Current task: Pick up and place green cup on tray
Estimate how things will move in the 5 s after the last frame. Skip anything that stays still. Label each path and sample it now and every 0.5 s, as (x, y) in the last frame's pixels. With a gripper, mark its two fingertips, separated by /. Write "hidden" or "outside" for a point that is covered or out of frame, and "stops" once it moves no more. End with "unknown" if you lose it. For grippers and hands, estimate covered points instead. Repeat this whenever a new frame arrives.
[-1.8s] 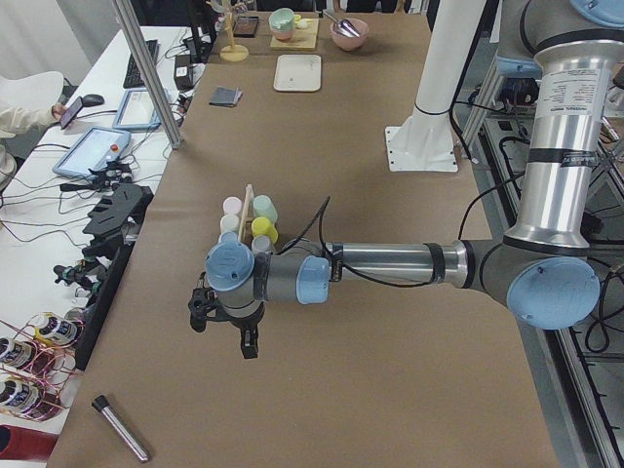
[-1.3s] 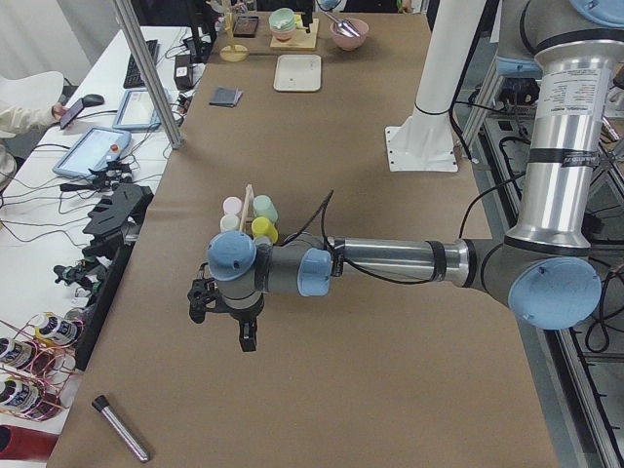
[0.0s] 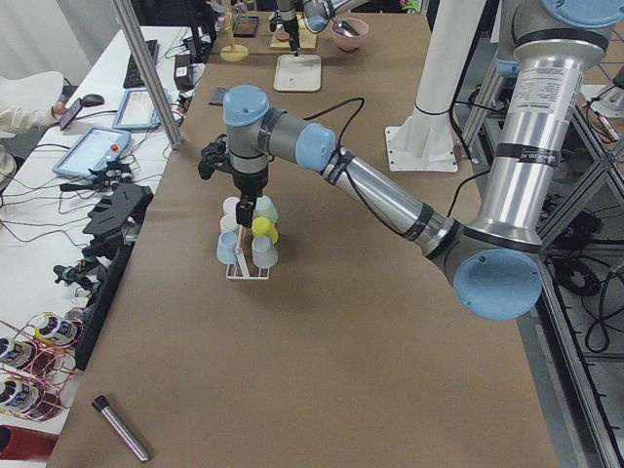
robot's left gripper: (248, 227)/(258, 199) (256, 175)/(277, 158) (275, 152)/(302, 153) (287, 151)/(310, 166) (285, 171)/(302, 193) (281, 184)/(292, 205) (281, 194)/(291, 214) (281, 197)/(290, 217) (279, 199)/(288, 218) (269, 196)/(277, 215) (262, 200)/(270, 219)

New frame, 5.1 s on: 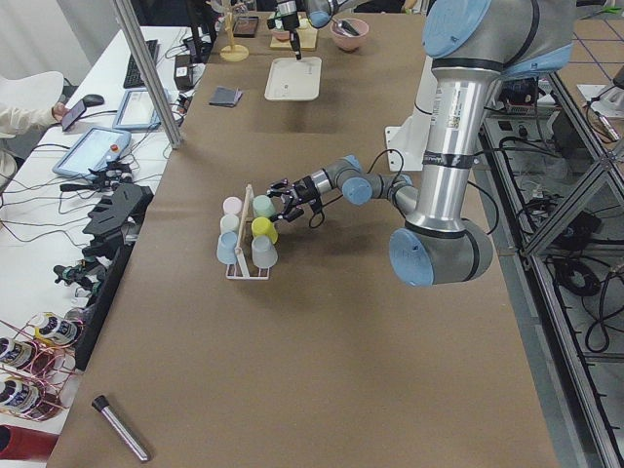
pale green cup: (265, 209) (264, 209) (263, 196) (262, 181) (261, 166) (260, 150) (264, 138) (276, 131) (288, 124) (298, 127) (304, 132)
cream rectangular tray: (293, 79) (301, 107) (305, 122) (307, 135) (310, 148) (311, 155) stops
robot's left gripper: (261, 201)/(270, 220) (259, 202)/(267, 220) (258, 196)/(262, 209) (257, 182)/(261, 196) (259, 157)/(261, 174) (255, 135)/(256, 156) (255, 129)/(262, 149) (265, 123)/(278, 132) (277, 121)/(291, 124) (291, 130)/(305, 131) (299, 134)/(313, 131)
robot's right gripper: (301, 61)/(301, 61) (305, 87)/(305, 86) (310, 105)/(310, 104) (312, 116)/(312, 116) (315, 123)/(315, 123) (318, 129)/(318, 128) (311, 124)/(312, 118) (298, 93)/(296, 88) (291, 69)/(286, 63) (282, 43)/(283, 34) (296, 27)/(298, 18)

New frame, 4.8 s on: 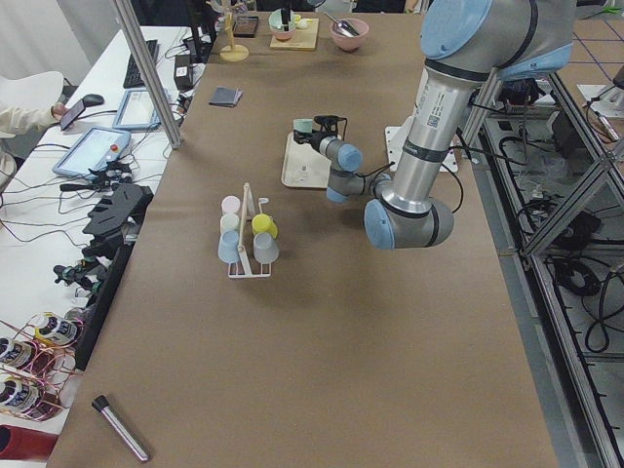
pale green cup: (303, 131) (306, 134) (309, 137) (309, 140) (309, 142) (310, 139) (310, 137) (310, 137) (312, 139) stops
robot's left gripper: (296, 132)/(310, 131) (300, 137)/(314, 134) (303, 142)/(317, 137) (303, 147)/(317, 141) (303, 148)/(317, 142) (304, 144)/(318, 138) (305, 143)/(319, 137) stops
robot's right gripper: (289, 31)/(291, 21) (305, 25)/(308, 16) (310, 20)/(314, 12) (313, 17)/(316, 9) stops

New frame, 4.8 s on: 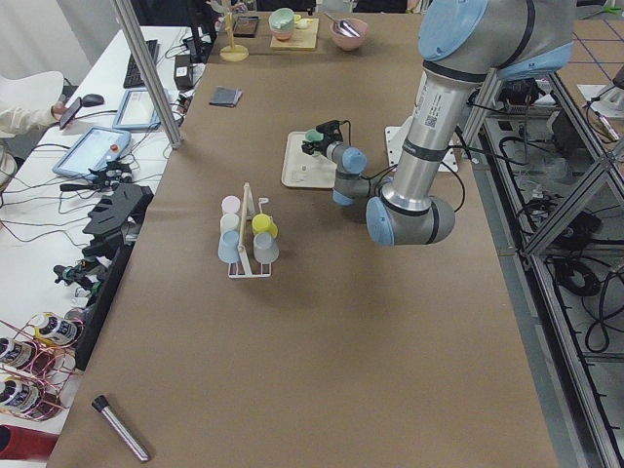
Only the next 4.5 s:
robot's left gripper: (305, 142)/(324, 136) (301, 131)/(320, 125) (283, 112)/(303, 105) (249, 102)/(268, 98) (196, 132)/(216, 127) (172, 229)/(189, 209) (225, 316)/(224, 281) (272, 367)/(268, 330) (270, 354)/(266, 318) (270, 353)/(267, 318)

